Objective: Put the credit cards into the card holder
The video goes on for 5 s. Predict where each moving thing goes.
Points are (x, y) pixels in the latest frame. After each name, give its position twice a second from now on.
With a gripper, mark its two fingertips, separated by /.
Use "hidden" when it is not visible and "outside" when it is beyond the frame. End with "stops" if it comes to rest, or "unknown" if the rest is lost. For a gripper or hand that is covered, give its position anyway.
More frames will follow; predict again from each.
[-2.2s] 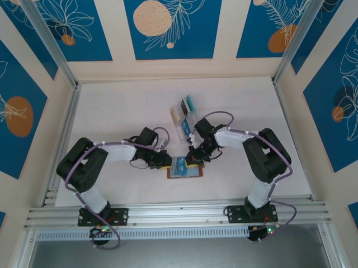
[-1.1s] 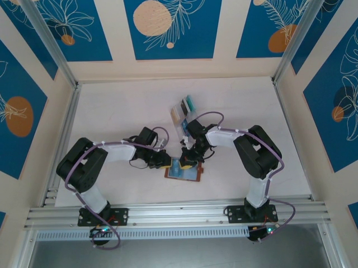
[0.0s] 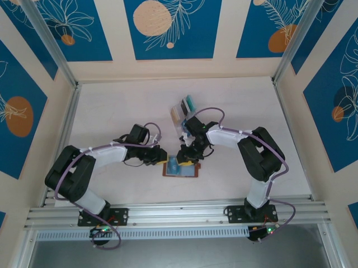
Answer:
robot's left gripper: (167, 160)/(168, 159) (171, 146)/(172, 146) (179, 133)/(180, 133) (174, 144)/(175, 143) (170, 160)/(171, 159) stops
robot's right gripper: (179, 164)/(183, 164) (185, 130)/(190, 130) (186, 126)/(191, 126) (184, 146)/(188, 145) (187, 158)/(193, 156) (185, 159)/(191, 157) (188, 161)/(191, 160) (184, 161)/(184, 161) (173, 164)/(178, 164) (173, 172)/(183, 172) (179, 168)/(188, 169)

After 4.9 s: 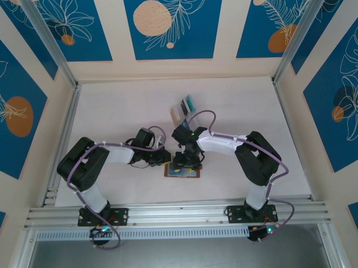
robot's left gripper: (172, 161)/(172, 161) (172, 161)/(173, 161) (167, 162)/(168, 161) (159, 158)/(160, 157) (158, 149)/(160, 147) (168, 133)/(169, 132) (180, 128)/(180, 127) (180, 128)/(181, 127) (180, 130)/(180, 130) (183, 130)/(184, 129) (185, 129)/(185, 128)
robot's right gripper: (177, 170)/(187, 171) (179, 166)/(182, 166) (170, 166)/(176, 167) (168, 168)/(174, 168) (167, 161)/(177, 160) (185, 128)/(190, 128) (184, 124)/(189, 123) (184, 124)/(189, 124) (181, 126)/(186, 125) stops

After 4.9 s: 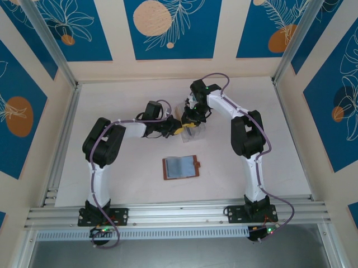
blue credit card: (187, 128) (190, 128) (192, 127) (193, 127) (194, 127) (195, 127) (196, 127) (198, 127) (204, 128) stops
clear plastic stand with cards: (190, 119) (191, 118) (193, 119) (195, 119) (196, 118) (196, 118) (198, 117) (201, 118) (205, 119) stops
robot's left gripper: (184, 129)/(185, 129) (187, 129)/(188, 128) (191, 130)/(191, 129) (192, 131)/(193, 130) (192, 131)/(193, 130) (192, 130)/(193, 130) (193, 130)/(194, 129) (195, 130)/(196, 130) (200, 133)/(201, 132) (202, 134)/(203, 134) (201, 137)/(202, 136)
robot's right gripper: (183, 126)/(187, 126) (186, 125)/(188, 125) (189, 124)/(192, 125) (189, 123)/(192, 124) (187, 125)/(191, 126) (189, 125)/(191, 126) (192, 124)/(192, 125) (194, 124)/(194, 124) (200, 125)/(201, 125) (205, 125)/(208, 127) (199, 129)/(204, 131)

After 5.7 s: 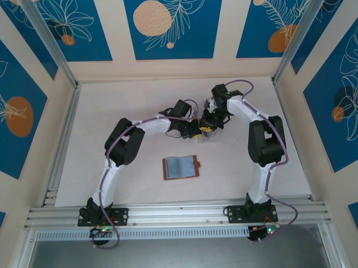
blue credit card: (205, 130) (205, 130) (205, 129) (206, 129) (204, 126) (201, 123) (190, 141) (185, 160) (183, 162) (182, 162) (181, 165)
robot's left gripper: (203, 135)/(204, 135) (203, 135)/(204, 134) (203, 135)/(204, 135) (203, 135)/(205, 135) (200, 131)/(201, 130) (189, 132)/(190, 131) (173, 158)/(175, 158) (164, 166)/(167, 166) stops
robot's right gripper: (200, 129)/(203, 130) (202, 129)/(204, 129) (203, 127)/(203, 127) (208, 125)/(209, 125) (211, 123)/(211, 123) (210, 123)/(210, 123) (192, 152)/(192, 152) (190, 161)/(190, 161) (189, 163)/(189, 163) (187, 162)/(187, 162) (186, 166)/(186, 166)

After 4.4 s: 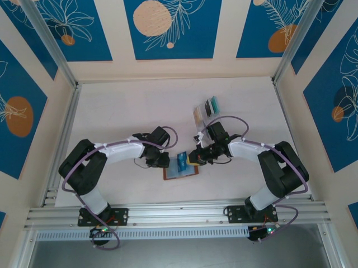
blue credit card: (182, 162) (181, 164) (180, 166) (178, 164) (176, 166) (178, 167) (177, 167) (176, 167) stops
robot's right gripper: (187, 162)/(187, 163) (186, 164)/(186, 164) (188, 171)/(188, 171) (184, 165)/(184, 165) (182, 169)/(182, 169) (184, 170)/(184, 170) (181, 168)/(181, 168) (178, 168)/(181, 168) (184, 161)/(193, 161) (196, 164)/(202, 163) (186, 157)/(186, 157)

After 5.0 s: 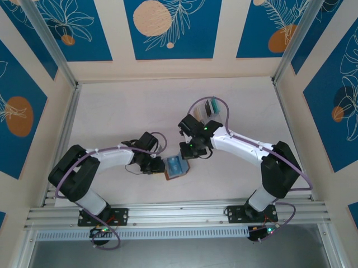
brown leather card holder: (177, 165) (173, 167) (173, 166) (173, 167) (172, 167) (172, 167) (177, 164) (205, 156) (208, 163) (192, 166) (192, 166)
robot's left gripper: (161, 172)/(164, 172) (160, 172)/(163, 171) (145, 169)/(148, 168) (155, 154)/(158, 153) (163, 161)/(167, 160) (162, 167)/(165, 167) (163, 167)/(166, 166) (149, 161)/(159, 161) (146, 165)/(157, 164) (147, 163)/(159, 162) (170, 166)/(184, 168)
robot's right gripper: (186, 157)/(186, 157) (164, 165)/(164, 165) (157, 164)/(168, 164) (180, 162)/(183, 162) (174, 169)/(183, 168) (172, 168)/(183, 168) (174, 166)/(174, 166) (214, 158)/(215, 158) (203, 166)/(208, 164) (183, 160)/(193, 158) (203, 158)/(210, 158)

